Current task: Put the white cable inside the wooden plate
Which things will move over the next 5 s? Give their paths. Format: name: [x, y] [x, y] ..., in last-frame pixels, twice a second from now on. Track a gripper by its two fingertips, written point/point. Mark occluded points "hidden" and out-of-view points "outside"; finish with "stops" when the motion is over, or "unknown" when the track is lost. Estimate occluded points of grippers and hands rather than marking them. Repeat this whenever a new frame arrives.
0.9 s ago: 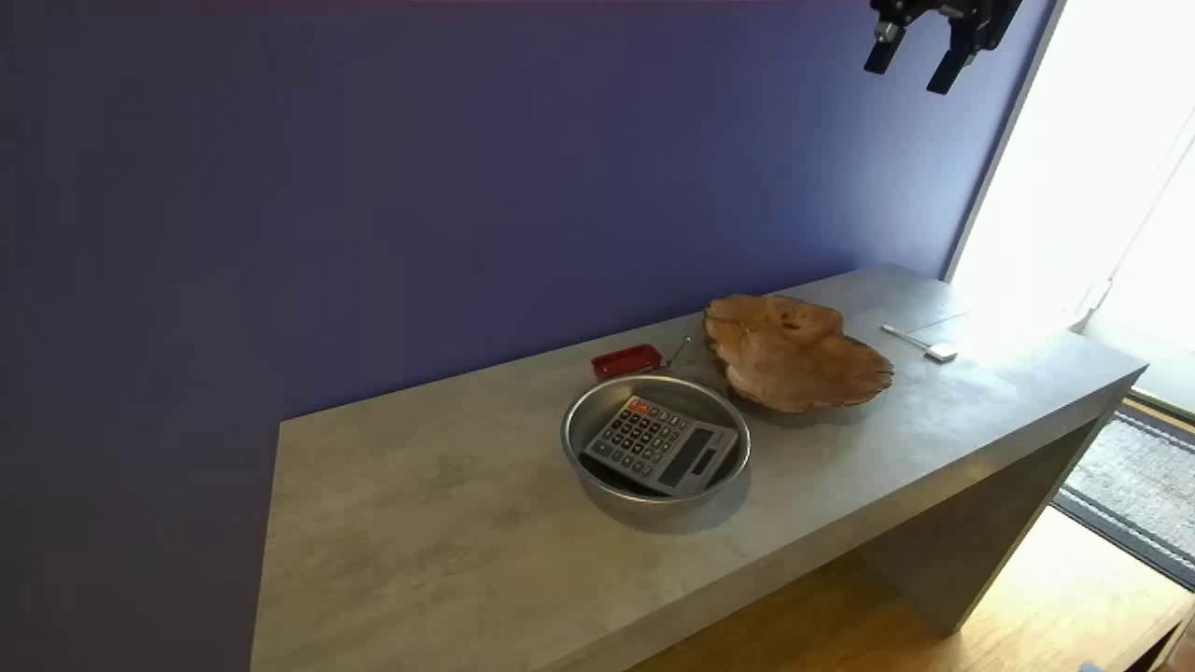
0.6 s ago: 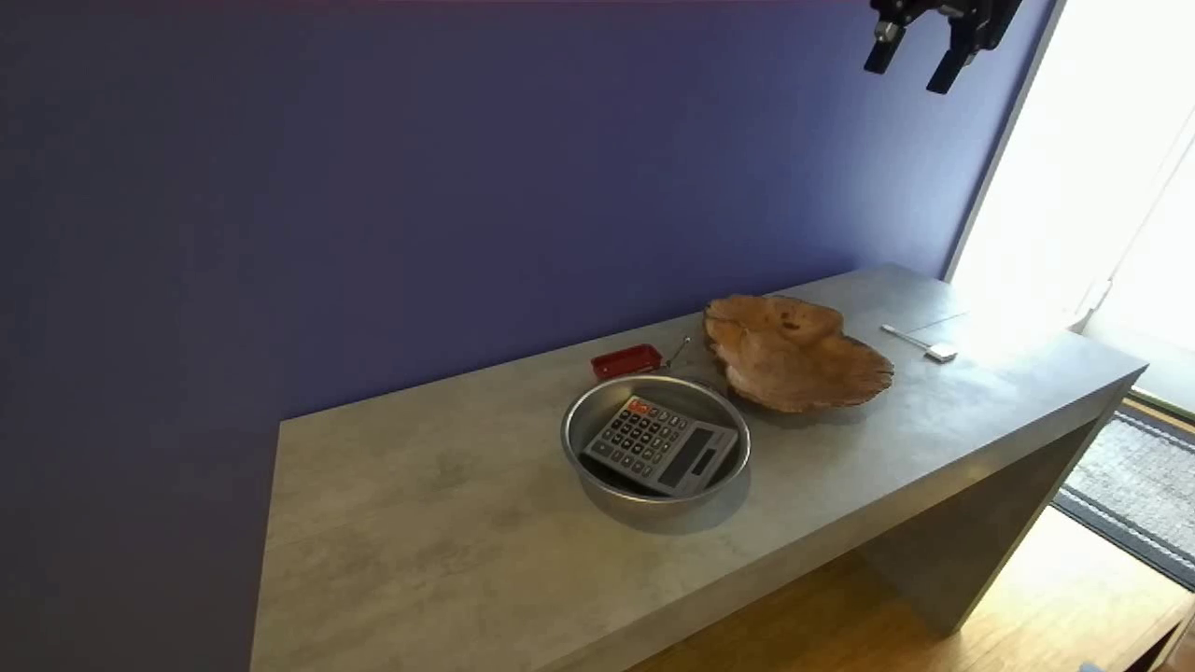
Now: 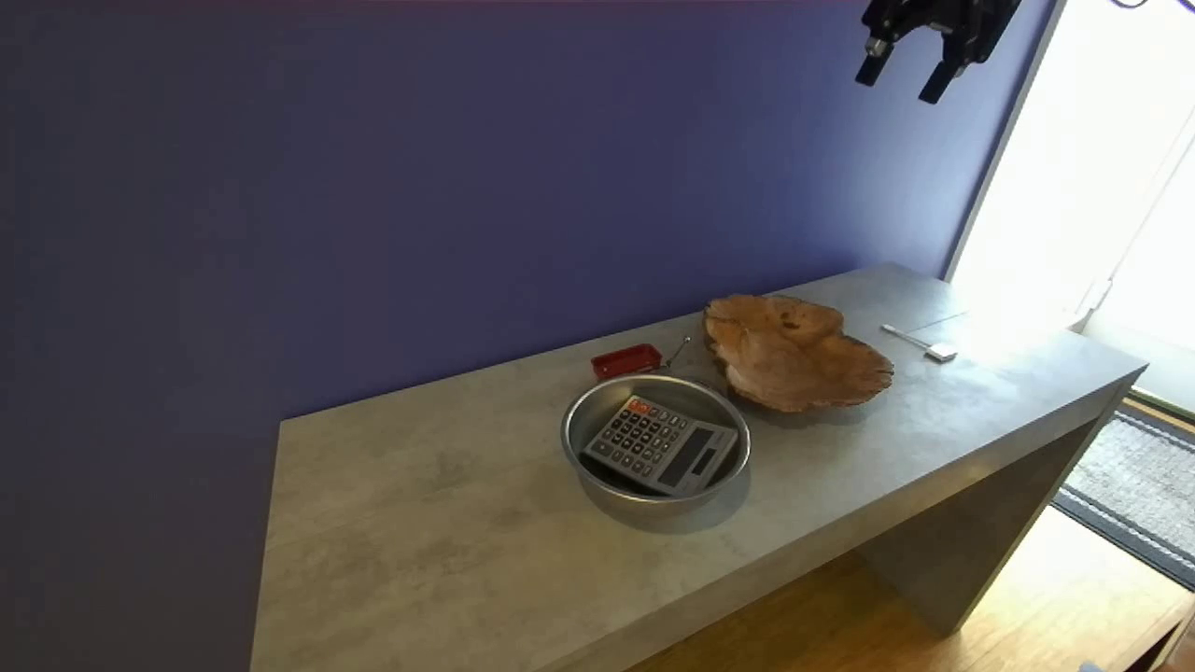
gripper: [923, 102]/[865, 86] [980, 198]/[922, 205] [1024, 213]/[965, 228] [1011, 236]/[959, 255] [1005, 297]/[958, 314] [995, 309]/[949, 323] [962, 325]/[919, 338] [939, 333]/[904, 344] [926, 335]/[901, 341] [923, 335]/[903, 340] [912, 340]/[911, 340]

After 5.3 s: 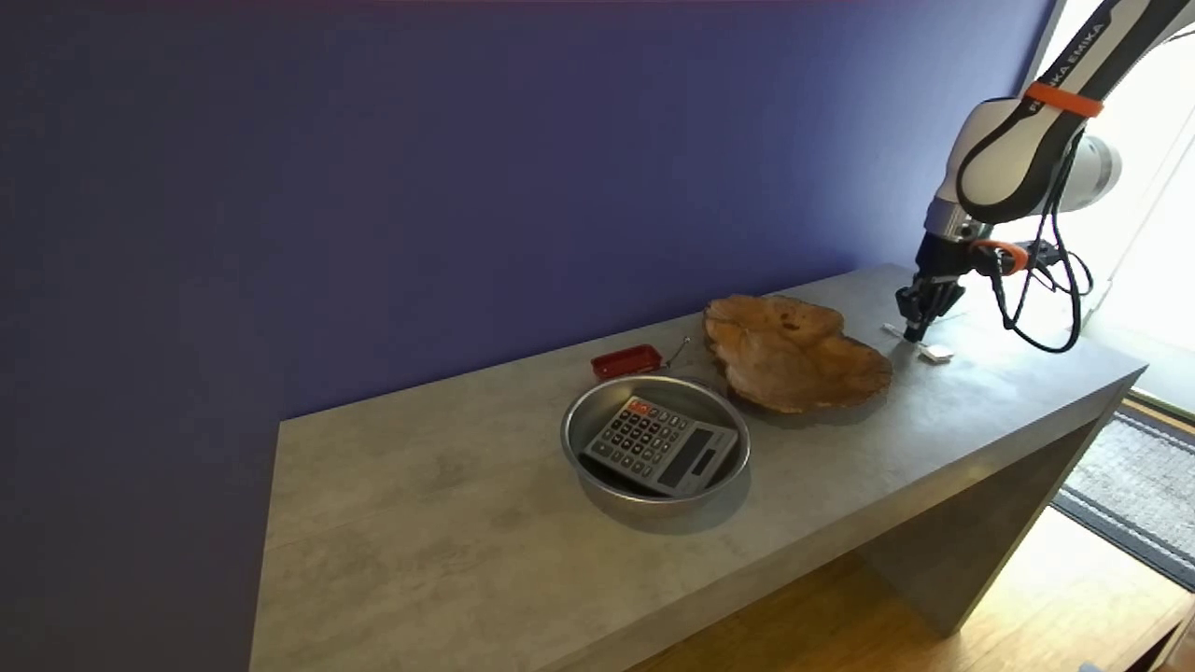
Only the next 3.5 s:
white cable: [922, 345] [918, 327] [913, 308] [892, 324] [869, 322] [842, 327] [801, 352] [779, 366]
gripper: [912, 339]/[910, 339] [914, 291]/[912, 291] [898, 301]/[897, 301] [867, 318]/[866, 319] [854, 315]/[853, 316] [829, 322]/[828, 323] [780, 356]/[778, 357] [769, 358]/[763, 361]

